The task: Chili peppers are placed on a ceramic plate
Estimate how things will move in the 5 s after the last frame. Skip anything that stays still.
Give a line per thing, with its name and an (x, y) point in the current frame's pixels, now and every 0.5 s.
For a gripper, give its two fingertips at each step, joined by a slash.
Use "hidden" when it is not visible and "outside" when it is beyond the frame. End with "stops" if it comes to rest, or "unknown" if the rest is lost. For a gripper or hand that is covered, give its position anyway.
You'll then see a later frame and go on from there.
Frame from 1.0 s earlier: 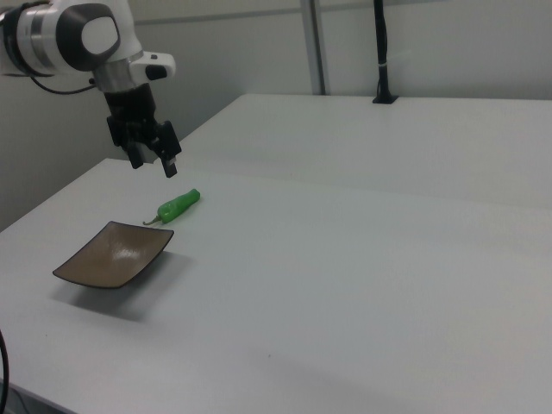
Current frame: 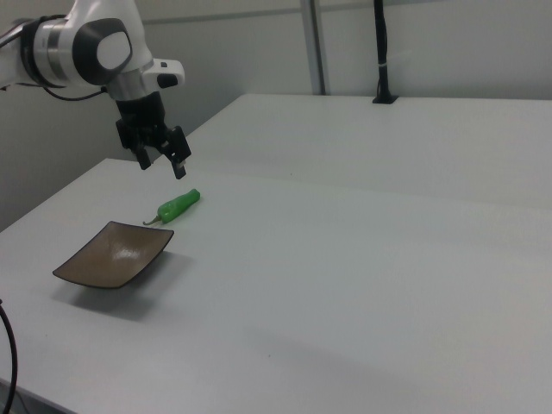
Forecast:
green chili pepper: (177, 206) (177, 206) (177, 206) (177, 206) (177, 206) (177, 206) (177, 206) (175, 204) (172, 193) (166, 162) (155, 151)
gripper: (180, 177)/(149, 168) (171, 154)/(144, 142) (174, 181)/(151, 168) (181, 193)/(158, 178) (184, 202)/(161, 187) (183, 209)/(159, 196) (182, 211)/(162, 201) (179, 209)/(168, 204) (178, 201)/(167, 196) (170, 166)/(159, 161) (160, 151)/(150, 146)

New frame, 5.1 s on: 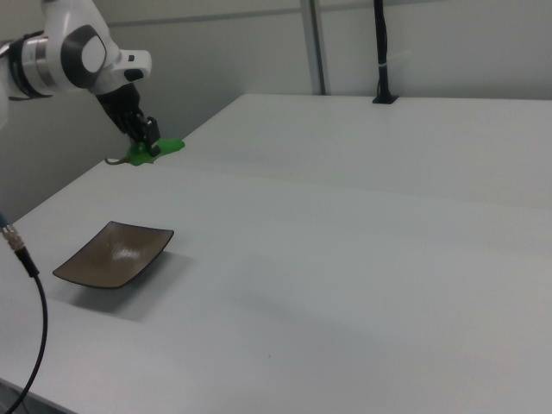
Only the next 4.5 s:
green chili pepper: (152, 151) (133, 197) (124, 220) (118, 235) (114, 249) (119, 254) (123, 260) stops
gripper: (156, 154)/(146, 149) (138, 196)/(128, 191) (131, 229)/(123, 222) (119, 246)/(112, 239) (115, 252)/(107, 244) (118, 255)/(104, 241) (120, 223)/(103, 206) (136, 178)/(120, 162) (182, 169)/(151, 158) (198, 165)/(161, 159)

